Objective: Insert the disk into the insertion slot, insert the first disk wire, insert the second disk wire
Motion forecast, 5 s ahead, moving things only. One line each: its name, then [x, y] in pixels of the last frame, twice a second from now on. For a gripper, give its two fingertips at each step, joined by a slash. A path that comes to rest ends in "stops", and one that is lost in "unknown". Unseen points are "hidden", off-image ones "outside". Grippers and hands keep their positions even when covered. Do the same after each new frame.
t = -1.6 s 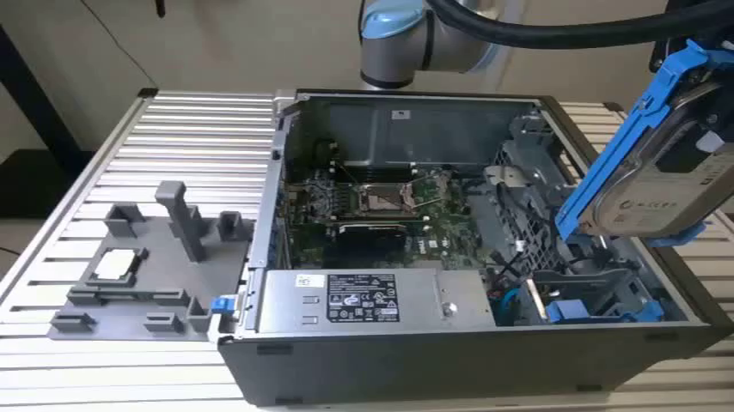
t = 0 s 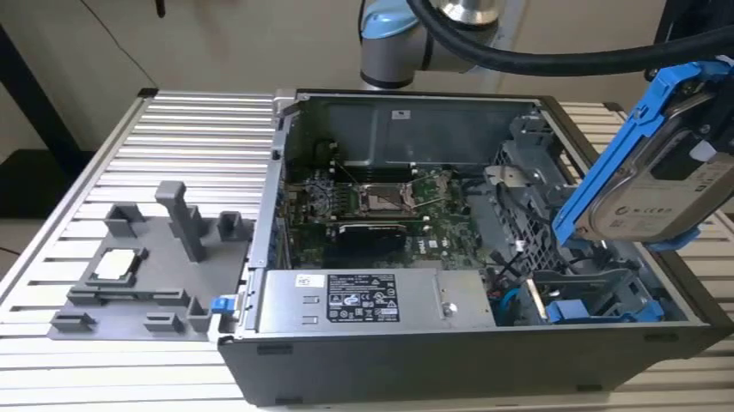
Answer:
hard disk in blue caddy: [677, 166] [675, 170] [672, 173] [669, 180] [665, 188] [663, 192] [660, 196] [657, 199] [655, 201] [653, 205] [652, 208]
gripper: [646, 154]/[665, 175] [644, 157]/[663, 178] [643, 161]/[662, 182] [641, 169]/[660, 191] [637, 176]/[655, 198] [634, 182]/[652, 203] [631, 185]/[649, 206] [629, 188]/[646, 209] [627, 190]/[644, 212] [626, 194]/[642, 215] [624, 198]/[640, 219]

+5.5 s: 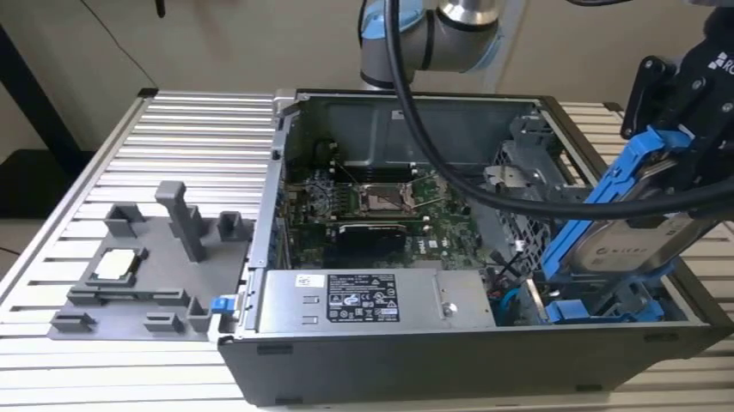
hard disk in blue caddy: [649, 212] [649, 215] [648, 219] [647, 223] [646, 227] [645, 230] [644, 233] [642, 236] [640, 237] stops
gripper: [623, 201]/[639, 223] [620, 205]/[636, 226] [620, 207]/[637, 228] [620, 211]/[637, 232] [620, 215]/[636, 236] [619, 218]/[635, 240] [617, 222]/[633, 243] [616, 224]/[632, 246] [616, 226]/[632, 248] [612, 225]/[628, 246] [610, 226]/[625, 246]

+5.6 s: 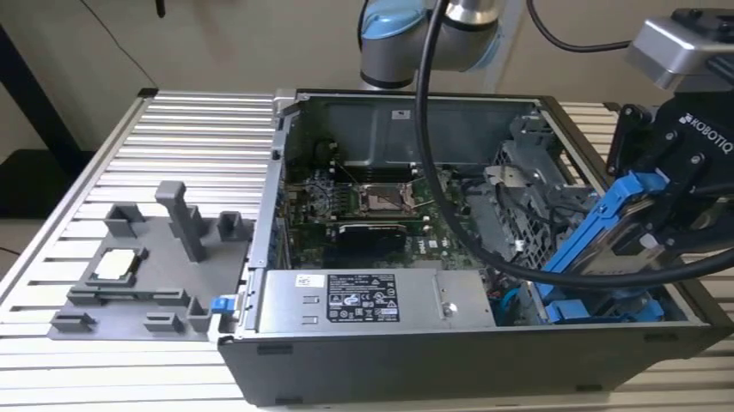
hard disk in blue caddy: [634, 240] [628, 244] [622, 249] [615, 255] [609, 261] [602, 269] [595, 278] [589, 286] [584, 293] [580, 299] [575, 305]
gripper: [608, 228]/[623, 249] [604, 232]/[618, 253] [598, 237]/[612, 257] [592, 242]/[605, 262] [587, 247]/[600, 267] [583, 252]/[595, 272] [582, 253]/[595, 273] [582, 252]/[595, 273] [583, 246]/[600, 273] [595, 231]/[614, 258] [600, 224]/[619, 251]

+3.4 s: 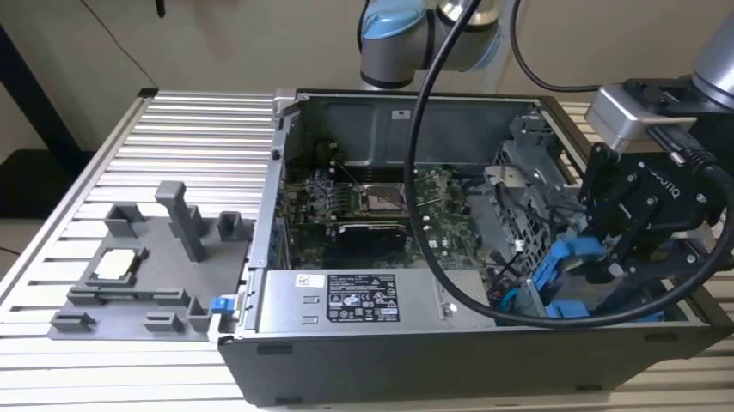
hard disk in blue caddy: [589, 285] [585, 291] [580, 298] [576, 304] [572, 309] stops
gripper: [582, 252]/[595, 273] [581, 248]/[599, 275] [592, 234]/[611, 261] [600, 224]/[619, 251] [609, 223]/[629, 249] [622, 219]/[643, 246] [628, 215]/[649, 240] [619, 212]/[639, 236] [611, 212]/[631, 236] stops

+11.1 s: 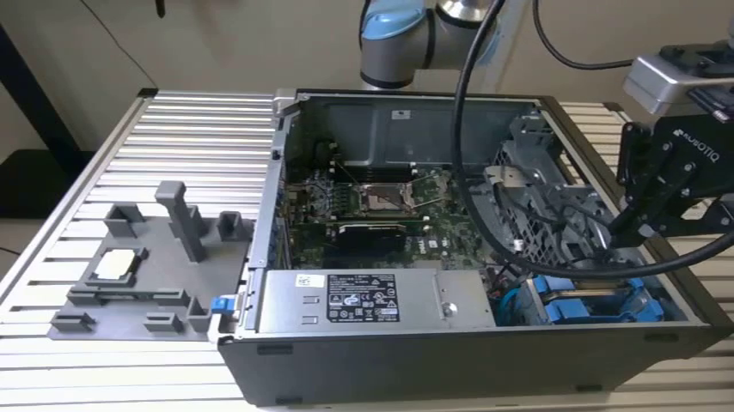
gripper: [619, 232]/[625, 240] [615, 237]/[620, 245] [613, 244]/[619, 251] [613, 252]/[619, 260] [610, 257]/[616, 265] stops

